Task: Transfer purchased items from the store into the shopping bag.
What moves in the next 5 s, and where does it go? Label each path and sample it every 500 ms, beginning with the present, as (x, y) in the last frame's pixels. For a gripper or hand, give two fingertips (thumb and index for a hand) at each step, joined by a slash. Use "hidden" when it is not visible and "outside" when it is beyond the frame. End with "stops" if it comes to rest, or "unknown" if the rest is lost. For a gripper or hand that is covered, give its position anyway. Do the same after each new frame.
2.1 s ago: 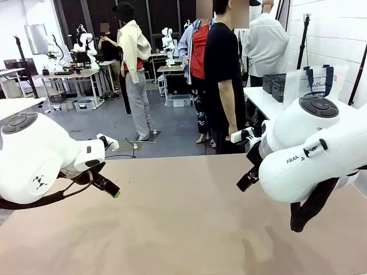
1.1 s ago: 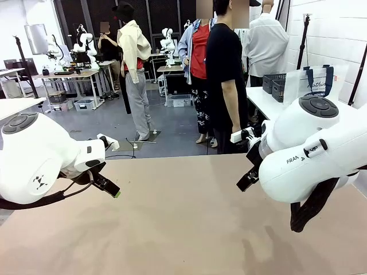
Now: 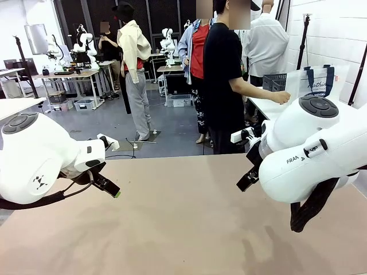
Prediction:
translucent shopping bag with navy handles: (315, 90) (309, 84) (297, 74) (262, 86) (229, 109) (190, 142) (188, 161) (185, 171) stops
hand on the left: (288, 94)/(290, 97) (278, 88)/(280, 91) (263, 81)/(265, 84) (232, 87)/(234, 92) (208, 99)/(209, 105) (184, 113)/(179, 124) (177, 132)/(173, 144) (173, 134)/(169, 147) (187, 129)/(182, 140) (184, 131)/(179, 139) (170, 136)/(167, 143)
hand on the right: outside outside (270, 99)/(275, 104) outside outside (216, 141)/(215, 157) (207, 153)/(210, 170) (205, 153)/(211, 173) (229, 144)/(234, 156) (244, 139)/(247, 147) (242, 140)/(245, 147)

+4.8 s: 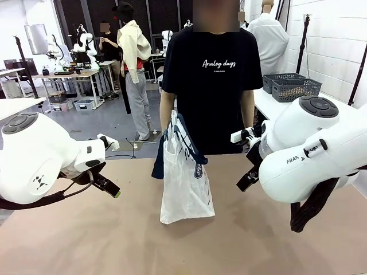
hand on the left: (170, 136)/(166, 143) (170, 136)/(167, 143) (167, 138)/(163, 146) (184, 140)/(181, 147) (233, 147)/(229, 153) (250, 142)/(244, 147) (259, 140)/(253, 145) (259, 142)/(253, 147) (261, 134)/(256, 140) (264, 126)/(260, 132) (270, 112)/(266, 119)
hand on the right: (244, 139)/(248, 147) (239, 140)/(242, 148) (228, 141)/(232, 147) outside outside outside outside (275, 83)/(276, 89) (275, 83)/(276, 90) (275, 82)/(276, 90) (268, 81)/(271, 88)
robot's left gripper: (117, 195)/(100, 184) (121, 195)/(104, 183) (125, 179)/(111, 170) (137, 138)/(123, 138) (158, 120)/(143, 125) (157, 121)/(141, 125) (159, 121)/(142, 129) (166, 126)/(148, 135) (173, 128)/(154, 137) (174, 135)/(155, 142) (174, 136)/(155, 142)
robot's right gripper: (259, 176)/(240, 189) (253, 180)/(234, 194) (245, 171)/(225, 182) (228, 142)/(207, 150) (208, 124)/(185, 129) (208, 122)/(184, 126) (198, 114)/(173, 115) (196, 122)/(171, 123) (204, 123)/(179, 124) stops

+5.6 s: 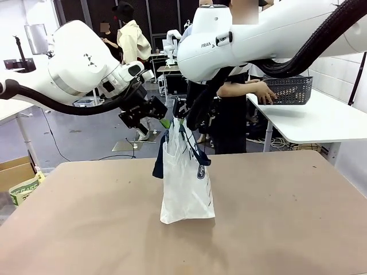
translucent shopping bag with navy handles: (185, 170) (185, 170) (185, 170) (186, 169) (185, 167) (184, 165) (181, 162) stops
dark gray plastic basket: (285, 91) (291, 101) (283, 117) (278, 131) (282, 144) (285, 157) (292, 169) (298, 178) stops
brown spiral notebook: (284, 93) (289, 104) (281, 120) (275, 133) (276, 142) (278, 154) (282, 165) (288, 173) stops
yellow tape measure: hidden hidden hidden hidden (288, 158) (292, 169) (297, 182) (301, 189) stops
yellow utility knife: hidden hidden hidden hidden hidden hidden (313, 187) (317, 192) stops
roll of clear tape: hidden hidden hidden hidden (273, 161) (275, 174) (281, 188) (285, 199) (284, 202) stops
hand on the left: (276, 95)/(273, 104) (274, 102)/(270, 111) (257, 113)/(253, 122) (251, 111)/(249, 125) (253, 116)/(250, 133) (251, 129)/(249, 146) (252, 141)/(251, 159) (255, 149)/(254, 167) (254, 149)/(253, 166) (252, 146)/(251, 161) (252, 146)/(251, 161)
hand on the right: (260, 81)/(265, 86) (264, 86)/(267, 92) (260, 96)/(264, 105) (261, 103)/(266, 113) (267, 111)/(274, 121) (266, 122)/(274, 132) (267, 132)/(275, 142) (270, 138)/(280, 149) (272, 137)/(284, 149) (280, 131)/(302, 147) (287, 160)/(307, 167)
robot's left gripper: (169, 128)/(149, 134) (175, 129)/(155, 136) (177, 135)/(158, 140) (176, 136)/(160, 140) (168, 137)/(161, 139) (149, 144)/(149, 144) (137, 140)/(136, 140) (144, 141)/(144, 141) (146, 145)/(146, 145) stops
robot's right gripper: (207, 125)/(182, 127) (207, 127)/(182, 128) (207, 128)/(183, 130) (205, 129)/(184, 130) (201, 135)/(193, 136) (212, 133)/(211, 133) (219, 130)/(219, 130) (212, 132)/(212, 132) stops

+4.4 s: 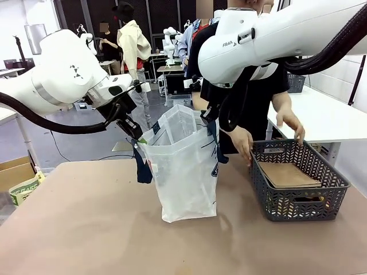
brown spiral notebook: (289, 175) (289, 176) (285, 173) (274, 143) (254, 104) (240, 105) (241, 107) (240, 108) (237, 105) (199, 88) (175, 83)
black stapler: hidden hidden hidden hidden (285, 186) (285, 186) (285, 185) (296, 159) (296, 128) (268, 107) (229, 106)
yellow tape measure: (302, 190) (302, 190) (302, 190) (302, 190) (302, 190) (301, 189) (298, 186) (288, 159) (286, 126) (260, 107) (224, 104)
hand on the left: (252, 146)/(251, 161) (252, 146)/(251, 161) (253, 146)/(250, 159) (255, 125)/(253, 134) (245, 96)/(248, 105) (229, 100)/(236, 107) (229, 100)/(237, 108) (228, 100)/(236, 107) (221, 97)/(228, 105) (185, 73)/(183, 83) (159, 66)/(150, 78)
hand on the right: (279, 125)/(300, 143) (285, 154)/(306, 163) (287, 167)/(305, 169) (281, 131)/(291, 136) (277, 117)/(289, 127) (279, 166)/(300, 176) (276, 178)/(297, 184) (291, 151)/(304, 164) (280, 123)/(300, 126) (262, 104)/(269, 113) (231, 101)/(235, 110)
robot's left gripper: (145, 145)/(144, 145) (145, 145)/(145, 145) (145, 145)/(145, 145) (142, 146)/(142, 146) (138, 147)/(138, 147) (135, 147)/(135, 147) stops
robot's right gripper: (210, 133)/(210, 133) (210, 133)/(210, 133) (210, 133)/(210, 133) (214, 130)/(213, 131) (217, 129)/(217, 129) (220, 128)/(219, 129) stops

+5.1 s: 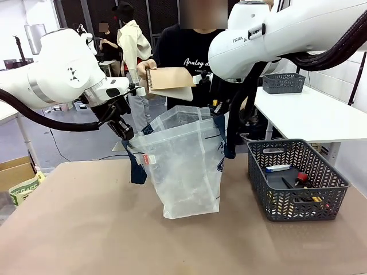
brown spiral notebook: (171, 82) (176, 111) (181, 145) (184, 174) (186, 180) stops
black stapler: (221, 107) hidden hidden hidden (185, 66) (166, 107) (178, 182) (187, 197) (189, 199) stops
yellow tape measure: (217, 104) hidden hidden hidden hidden (179, 111) (193, 176) (202, 196) (204, 199) stops
yellow utility knife: (315, 197) (315, 197) (315, 197) (315, 197) (315, 197) (315, 197) (315, 197) (315, 197) (315, 197) (316, 196) (314, 186)
black pen: (294, 190) (294, 190) (294, 190) (294, 190) (294, 190) (294, 190) (294, 190) (294, 190) (294, 190) (295, 191) (300, 185)
hand on the left: (155, 66)/(145, 78) (165, 89)/(152, 102) (172, 111)/(158, 123) (172, 114)/(160, 123) (164, 87)/(158, 97) (164, 100)/(160, 110) (166, 104)/(162, 113) (200, 103)/(196, 111) (232, 131)/(228, 141) (264, 166)/(261, 179) (281, 182)/(275, 193)
hand on the right: (224, 101)/(228, 110) (229, 102)/(233, 111) (233, 103)/(238, 112) (222, 91)/(223, 103) (189, 58)/(183, 77) (167, 95)/(172, 110) (165, 115)/(171, 126) (228, 106)/(233, 114) (259, 135)/(271, 139) (282, 173)/(304, 174) (294, 181)/(316, 182)

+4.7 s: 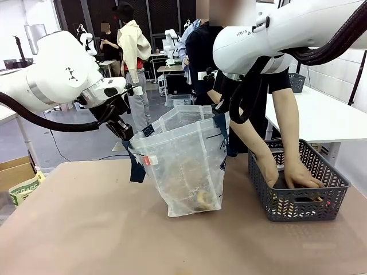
yellow utility knife: (316, 196) (313, 180) (310, 161) (306, 131) (297, 103) (211, 85) (191, 128) (192, 186) (182, 189) (181, 192) (181, 192)
yellow utility knife: (291, 207) (293, 195) (295, 188) (298, 195) (263, 134) (187, 97) (168, 90) (163, 87) (170, 139) (175, 189) (175, 189)
black pen: (296, 191) (302, 181) (308, 168) (313, 140) (299, 108) (207, 90) (189, 134) (193, 192) stops
roll of clear tape: (284, 202) (284, 202) (284, 201) (285, 197) (256, 140) (185, 103) (170, 95) (169, 92) (179, 135) (188, 175) (192, 182)
hand on the left: (277, 180)/(274, 194) (283, 183)/(276, 193) (289, 186)/(280, 192) (294, 188)/(286, 195) (267, 136)/(259, 144) (193, 97)/(188, 106) (175, 86)/(168, 99) (173, 80)/(162, 97) (179, 100)/(169, 112) (181, 111)/(174, 119) (209, 99)/(208, 107)
hand on the right: (291, 188)/(317, 187) (295, 176)/(315, 178) (297, 160)/(312, 165) (290, 128)/(303, 133) (288, 101)/(301, 104) (212, 83)/(210, 93) (182, 91)/(179, 104) (168, 105)/(167, 119) (192, 100)/(194, 110) (210, 100)/(217, 107) (251, 133)/(256, 142)

